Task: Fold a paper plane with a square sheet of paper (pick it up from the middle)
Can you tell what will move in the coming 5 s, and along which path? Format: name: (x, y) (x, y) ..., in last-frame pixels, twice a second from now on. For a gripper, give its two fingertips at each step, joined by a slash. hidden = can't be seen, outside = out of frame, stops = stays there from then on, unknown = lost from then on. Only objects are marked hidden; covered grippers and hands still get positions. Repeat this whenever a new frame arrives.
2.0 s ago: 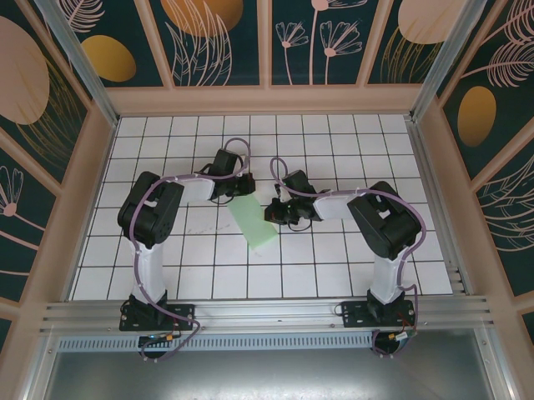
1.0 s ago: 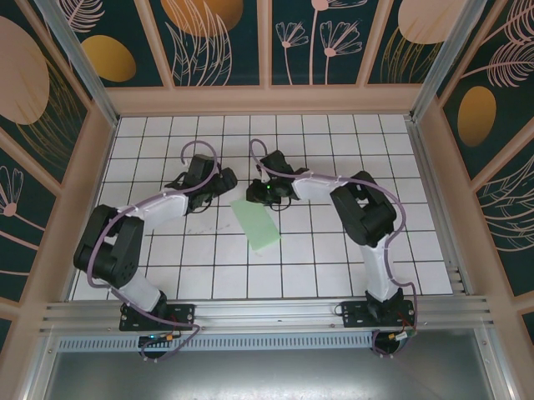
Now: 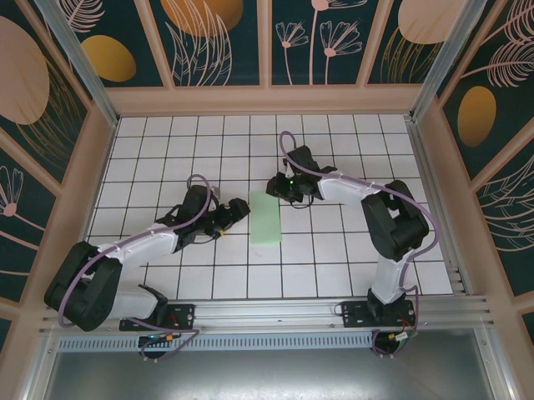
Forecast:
light green folded paper: (265, 217) (265, 217) (265, 217) (265, 217) (265, 216) (260, 216) (260, 215) (264, 210) (261, 202) (250, 199) (243, 194)
robot's left gripper: (231, 224)/(248, 211) (243, 233)/(257, 222) (246, 239)/(258, 229) (249, 240)/(261, 230) (256, 234)/(265, 226) (256, 231)/(257, 231) (250, 231)/(251, 231) (261, 223)/(261, 223) (253, 208)/(254, 208) (242, 207)/(243, 207) (240, 199)/(241, 199)
robot's right gripper: (269, 192)/(276, 194) (271, 207)/(278, 209) (272, 208)/(278, 210) (272, 208)/(278, 210) (272, 209)/(277, 211) (274, 199)/(279, 201) (264, 210)/(269, 212) (273, 213)/(276, 214) (281, 206)/(285, 207) stops

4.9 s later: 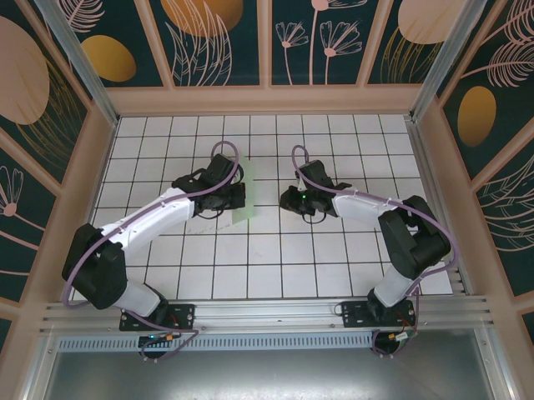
light green folded paper: (242, 191) (245, 208) (248, 214) stops
robot's left gripper: (239, 199)/(240, 199) (243, 221)/(243, 221) (244, 225)/(244, 225) (242, 227)/(247, 225) (248, 223)/(255, 220) (251, 220)/(262, 216) (251, 221)/(260, 217) (250, 219)/(256, 217) (250, 220)/(254, 219) (250, 220)/(254, 219) (253, 215)/(257, 213)
robot's right gripper: (282, 204)/(286, 205) (278, 204)/(281, 205) (264, 212)/(266, 213) (260, 216)/(262, 216) (260, 216)/(262, 216) (260, 214)/(263, 216) (273, 202)/(279, 205) (261, 209)/(267, 211) (260, 212)/(263, 213) stops

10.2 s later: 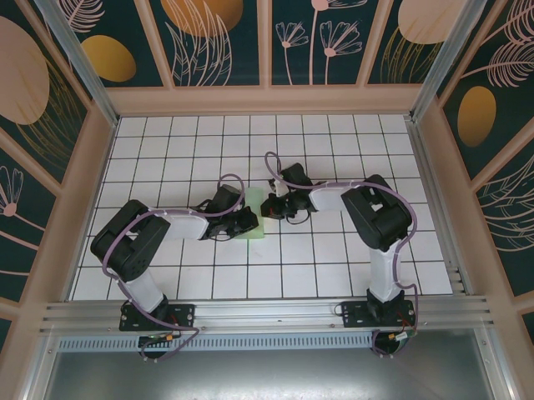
robot's left gripper: (255, 224)/(257, 223) (255, 216)/(257, 215) (252, 221)/(254, 220) (250, 219)/(252, 218) (238, 215)/(242, 213) (236, 205)/(240, 203) (242, 215)/(244, 214) (238, 217)/(241, 216) (228, 210)/(232, 208) (247, 217)/(248, 216) (246, 221)/(247, 220)

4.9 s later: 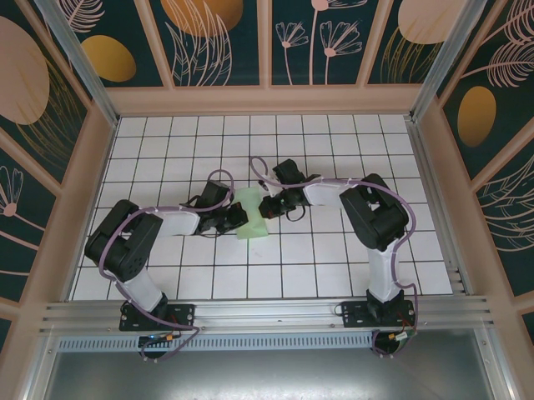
robot's right gripper: (262, 214)/(263, 214) (263, 212)/(263, 212) (256, 228)/(256, 228) (255, 229)/(256, 228) (254, 228)/(254, 228) (255, 228)/(256, 228) (262, 231)/(263, 230) (268, 233)/(269, 233) (263, 224)/(264, 224) (254, 225)/(255, 225) (258, 227)/(258, 227)

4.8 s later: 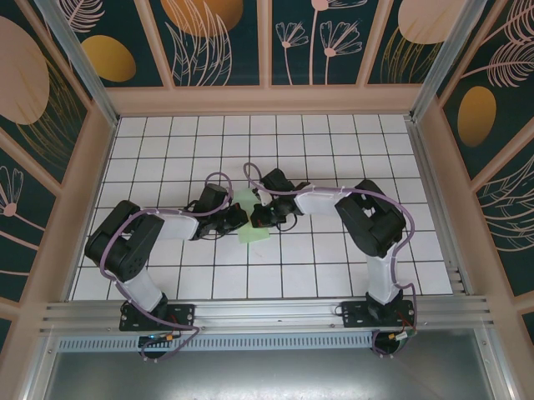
robot's left gripper: (247, 220)/(247, 220) (246, 220)/(247, 220) (246, 220)/(247, 220) (247, 220)/(247, 220) (246, 220)/(247, 220) (246, 219)/(249, 217) (234, 205)/(248, 196) (227, 220)/(246, 207) (239, 217)/(251, 208) (242, 217)/(252, 210) (249, 214)/(255, 210)
robot's right gripper: (254, 225)/(254, 225) (272, 238)/(272, 238) (258, 223)/(258, 223) (253, 226)/(254, 226) (260, 231)/(260, 231) (275, 227)/(276, 227) (262, 206)/(270, 207) (260, 212)/(261, 212) (263, 210)/(263, 210) (266, 208)/(267, 208) (265, 206)/(269, 208)

